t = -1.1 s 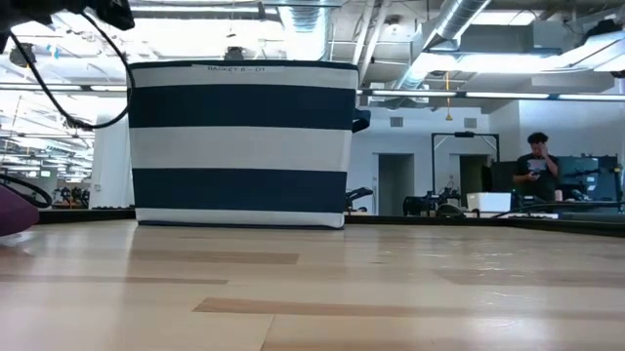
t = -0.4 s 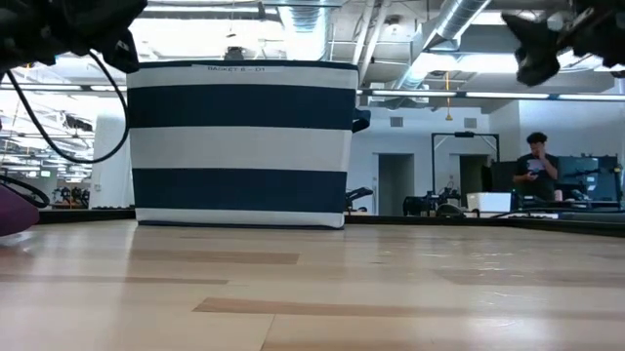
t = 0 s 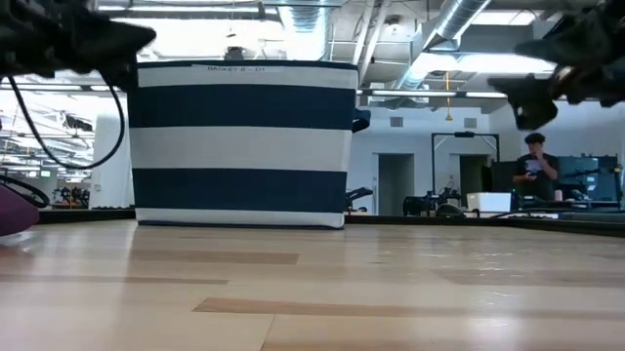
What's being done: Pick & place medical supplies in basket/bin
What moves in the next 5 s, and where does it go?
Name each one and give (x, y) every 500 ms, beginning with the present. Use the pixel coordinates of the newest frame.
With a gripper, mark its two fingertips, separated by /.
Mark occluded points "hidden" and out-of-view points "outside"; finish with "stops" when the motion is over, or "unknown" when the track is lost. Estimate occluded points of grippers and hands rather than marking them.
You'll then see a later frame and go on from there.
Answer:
robot's left gripper: (156, 31)/(156, 31) (152, 112)/(152, 112) (152, 120)/(152, 120) stops
robot's right gripper: (516, 49)/(491, 78) (512, 78)/(491, 105) stops

